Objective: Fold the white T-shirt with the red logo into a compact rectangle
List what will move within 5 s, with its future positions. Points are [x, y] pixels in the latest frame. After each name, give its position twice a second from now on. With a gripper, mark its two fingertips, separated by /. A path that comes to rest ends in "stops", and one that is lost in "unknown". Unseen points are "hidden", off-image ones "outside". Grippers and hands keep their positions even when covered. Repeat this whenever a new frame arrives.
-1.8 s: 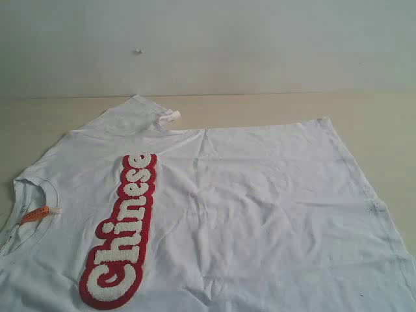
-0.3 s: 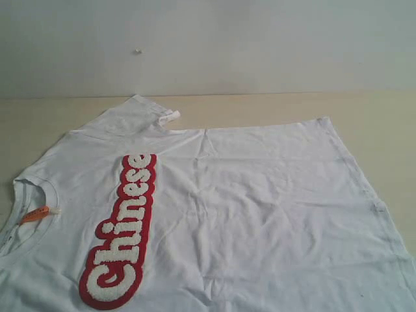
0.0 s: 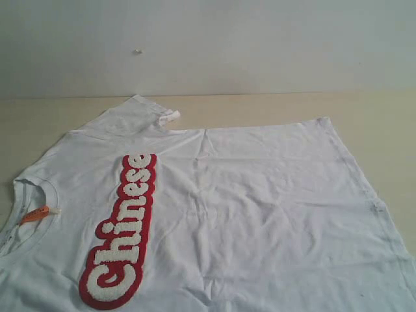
robot's left gripper: outside outside [10, 88]/[10, 88] [2, 178]/[2, 178] [27, 166]/[12, 211] [29, 164]/[8, 211] [23, 200]/[0, 249] [29, 192]/[6, 240] [28, 204]/[0, 249] stops
robot's right gripper: outside outside [405, 30]/[405, 30] [369, 159]/[370, 158] [364, 188]/[369, 160] [361, 184]/[367, 156] [354, 182]/[361, 155] stops

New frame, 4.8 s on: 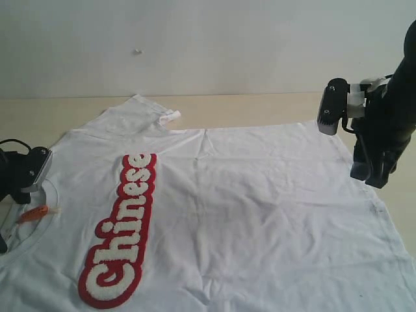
robot's right gripper: [354, 182]/[359, 154] [360, 195]/[362, 169] [354, 203]/[357, 157] [413, 219]/[379, 162] [388, 232]/[358, 181] [375, 217]/[351, 167] [387, 227]/[362, 178] [377, 220]/[355, 171] [377, 221]/[355, 172] [377, 221]/[355, 172] [371, 209]/[356, 174]

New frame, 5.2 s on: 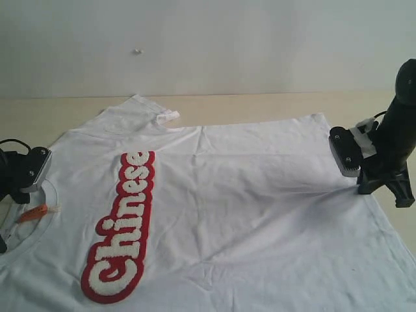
white T-shirt with red logo: [200, 216] [200, 216] [200, 216] [200, 216] [200, 216] [198, 215] [195, 213] [195, 213] [194, 212] [192, 202] [181, 154]
robot's left gripper: [25, 205]/[1, 251] [25, 205]/[1, 251] [25, 205]/[1, 251] [25, 205]/[1, 251] [25, 205]/[1, 251] [18, 214]/[5, 239] [11, 224]/[9, 227] [11, 224]/[9, 227] [11, 223]/[9, 226] [14, 202]/[12, 206] outside
robot's right gripper: [364, 194]/[363, 191] [364, 193]/[363, 192] [363, 193]/[362, 192] [363, 193]/[362, 192] [363, 193]/[362, 192] [363, 193]/[362, 191] [362, 193]/[361, 191] [362, 193]/[361, 191] [361, 193]/[361, 191] [363, 176]/[363, 174] [392, 92]/[392, 89]

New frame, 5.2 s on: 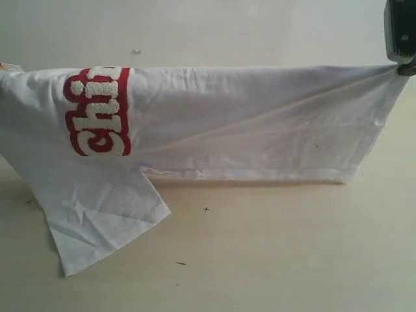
white T-shirt with red logo: [177, 135] [173, 122] [169, 109] [168, 95] [173, 134] [159, 149] [159, 149] [159, 148] [159, 149] [155, 166] [148, 188]
robot's left gripper: outside outside outside outside outside outside outside/[13, 71] [11, 85]/[17, 89] [72, 187]/[73, 187] [69, 228]/[69, 228] [43, 292]/[43, 293]
robot's right gripper: [407, 69]/[407, 66] outside outside outside outside [349, 84]/[350, 82] [338, 41]/[358, 24] [320, 78]/[320, 78] [314, 142]/[314, 142] [318, 163]/[318, 163] [323, 176]/[323, 176]

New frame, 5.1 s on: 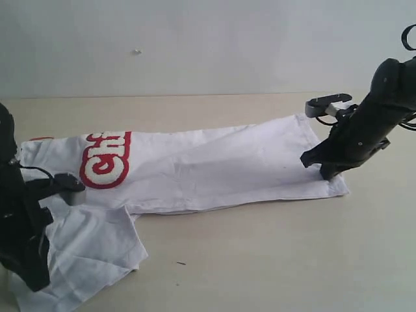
white T-shirt with red logo: [147, 192] [144, 192] [144, 192] [164, 190] [164, 190] [162, 189] [162, 189] [162, 189] [162, 189] [162, 190] [167, 184]
robot's left gripper: [44, 290]/[44, 291] [71, 142]/[72, 142] [50, 179]/[50, 179] [23, 164]/[23, 164] [82, 158]/[83, 158] [52, 158]/[52, 158] [47, 121]/[47, 121] [103, 168]/[103, 169] [126, 250]/[145, 280] [138, 267]/[142, 275] [116, 233]/[116, 237]
robot's right gripper: [324, 178]/[324, 178] [316, 139]/[316, 139] [303, 149]/[304, 149] [331, 145]/[331, 145] [298, 143]/[298, 143] [318, 140]/[318, 140] [326, 111]/[326, 111] [334, 118]/[337, 118] [345, 121]/[345, 121] stops

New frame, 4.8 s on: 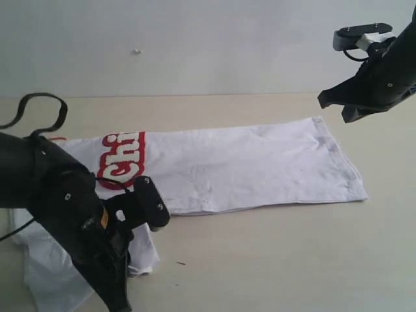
white T-shirt with red logo: [162, 191] [174, 174] [178, 173] [178, 173] [178, 173] [178, 173] [185, 168] stops
robot's left gripper: [123, 273]/[124, 276] [104, 174]/[104, 178] [141, 160]/[139, 162] [154, 114]/[149, 134] [125, 156]/[125, 156] [107, 191]/[107, 192] [118, 136]/[118, 136] [114, 132]/[114, 133] [161, 174]/[161, 174] [150, 143]/[150, 144] [25, 146]/[61, 139]
robot's right gripper: [345, 118]/[345, 118] [345, 118]/[345, 118] [344, 111]/[344, 111] [343, 104]/[343, 104] [343, 109]/[344, 109] stops

